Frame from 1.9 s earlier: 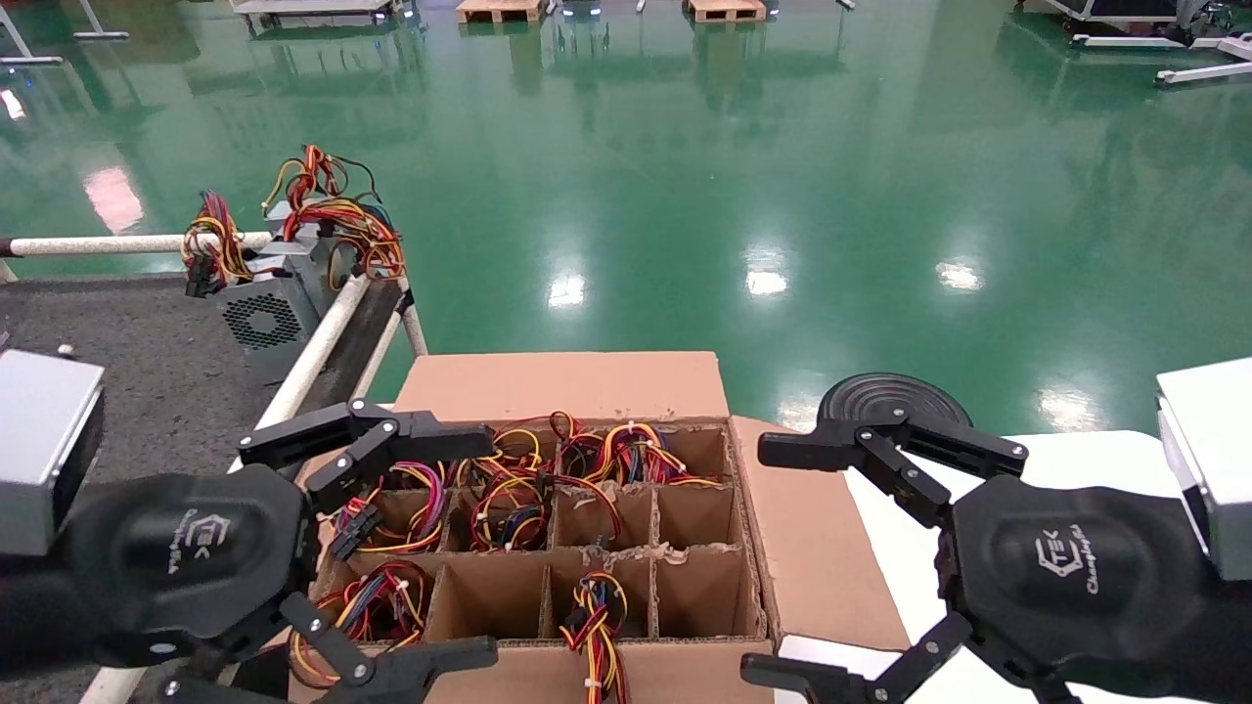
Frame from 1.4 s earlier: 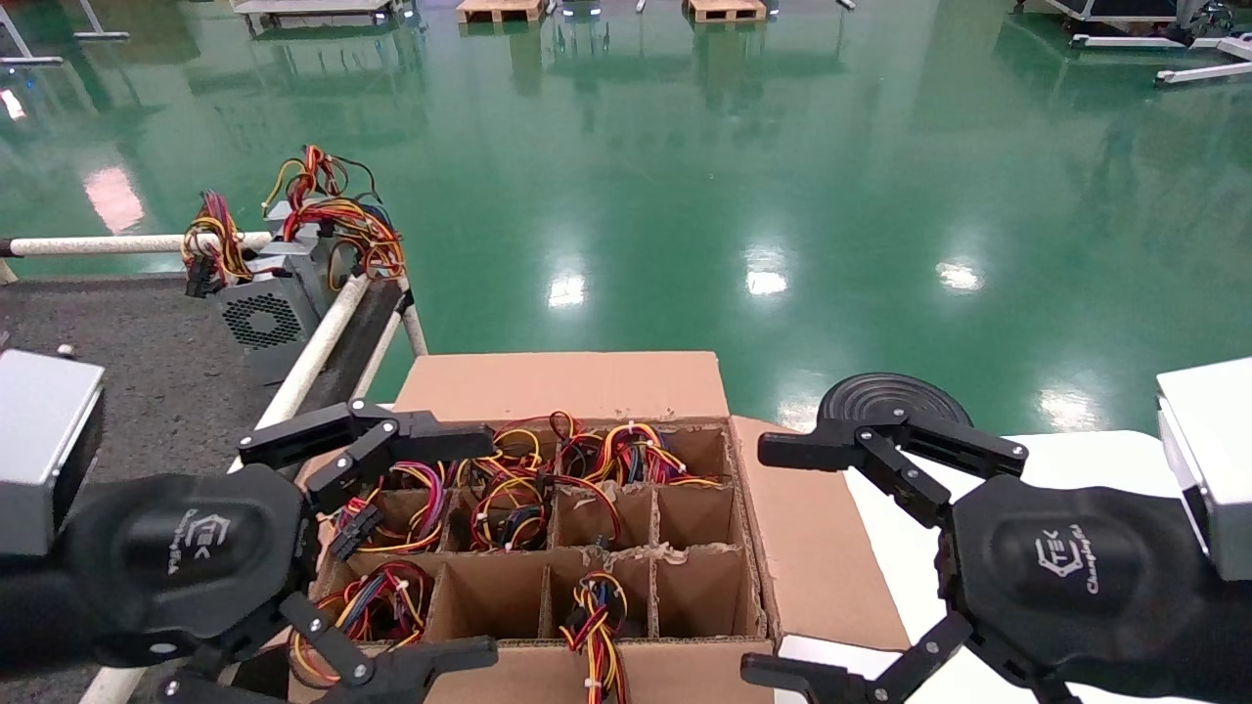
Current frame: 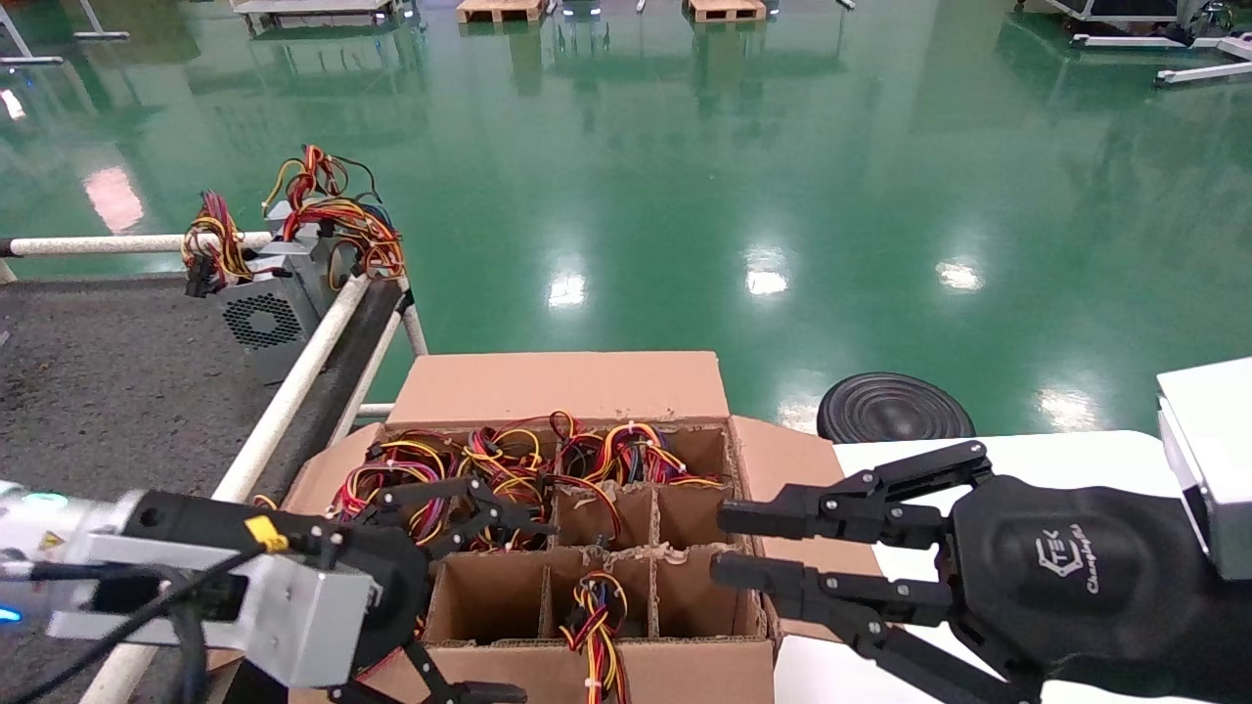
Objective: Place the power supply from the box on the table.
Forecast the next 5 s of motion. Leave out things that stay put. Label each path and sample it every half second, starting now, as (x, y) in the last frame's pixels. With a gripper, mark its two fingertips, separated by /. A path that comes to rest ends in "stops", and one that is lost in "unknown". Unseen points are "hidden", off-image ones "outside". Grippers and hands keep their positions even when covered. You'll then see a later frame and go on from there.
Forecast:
robot's left gripper: (517, 686)/(544, 556) outside/(565, 594) outside/(573, 613) outside/(579, 609) outside/(587, 605) outside/(595, 615) outside/(609, 635) outside/(617, 627) outside/(621, 622) outside/(625, 630) (609, 686)/(623, 647)
robot's right gripper: (868, 637)/(868, 550) (860, 603)/(861, 578) stops

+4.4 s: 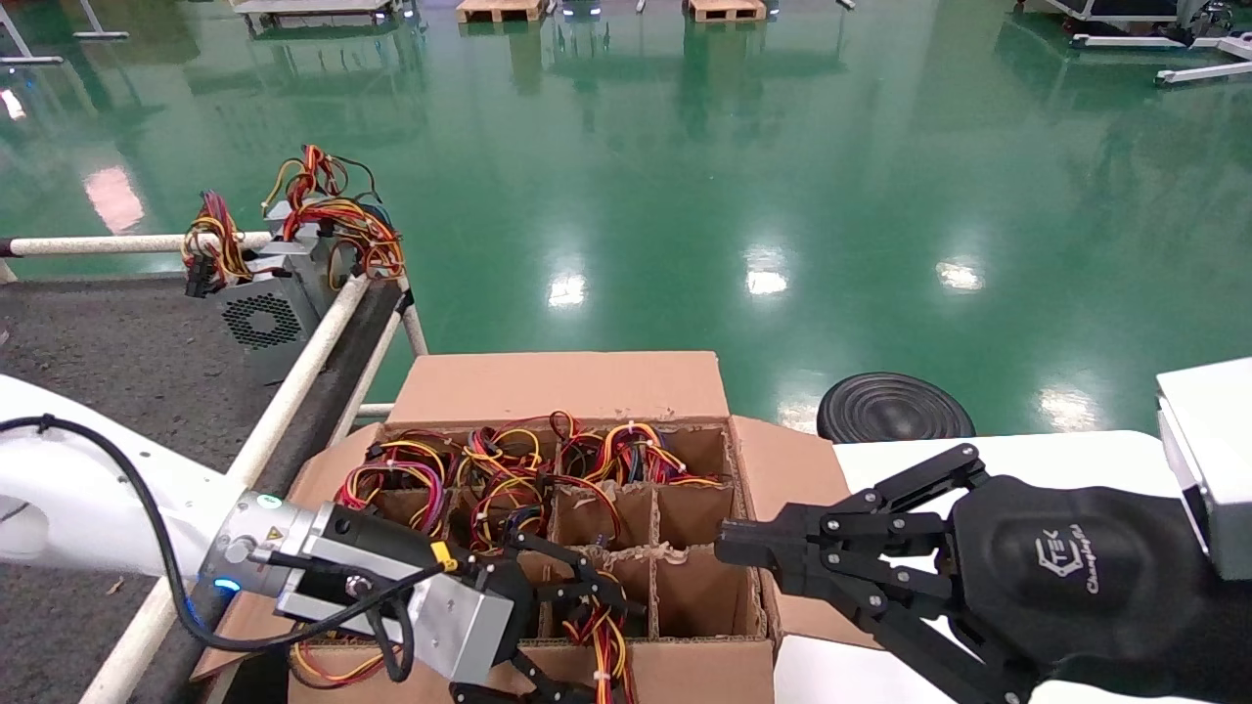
grey power supply with coloured cables: (595, 626) (599, 628) (602, 624) (597, 591) (583, 501) (560, 375) (513, 268) (374, 242) (260, 243) (189, 267) (119, 291)
robot's left gripper: outside/(624, 627) (608, 692)/(624, 646) (599, 630)/(604, 613) (572, 507)/(574, 497) (586, 346)/(588, 334) (582, 152)/(582, 136) outside outside outside (69, 16)/(65, 3) (1, 45)/outside

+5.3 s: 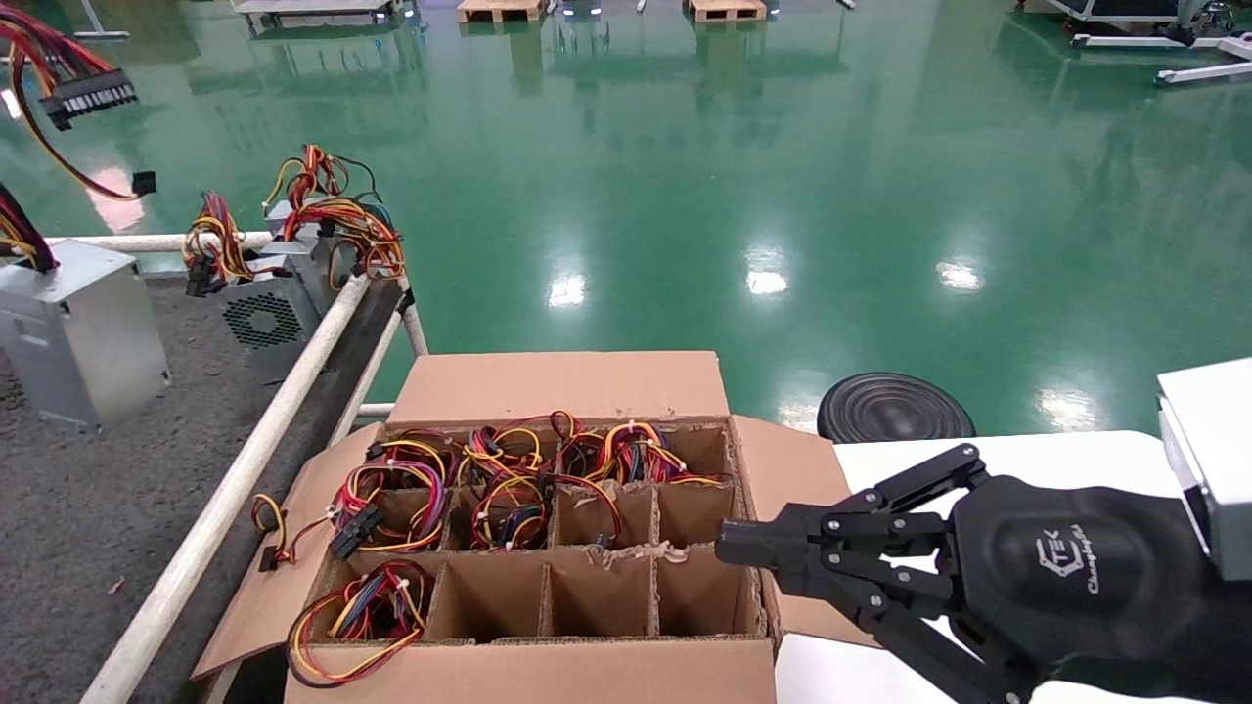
grey power supply with coloured cables: (76, 305) (65, 338) (49, 373) (49, 408) (50, 452) (62, 457) (55, 466) (47, 477) (47, 482) stops

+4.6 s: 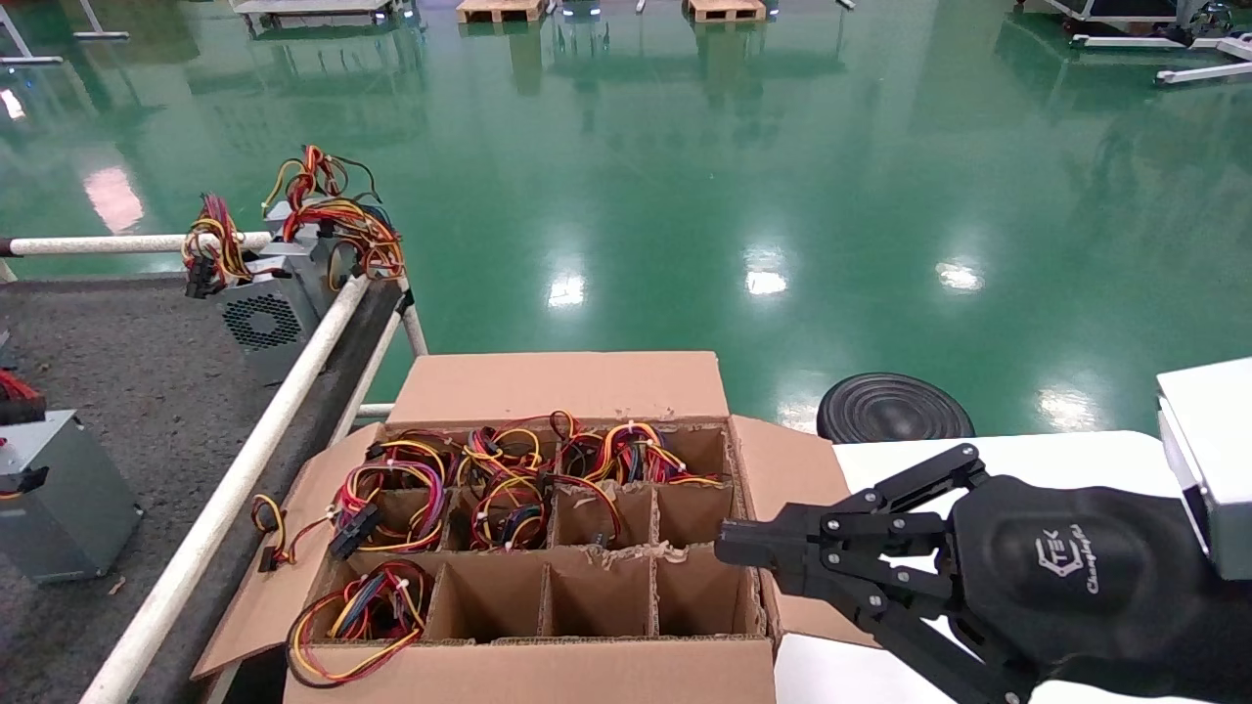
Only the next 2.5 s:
robot's right gripper: (860, 595)/(860, 585) (860, 595)/(860, 585) (860, 595)/(860, 585) (860, 595)/(860, 585) (860, 597)/(860, 584) (863, 621)/(864, 562)

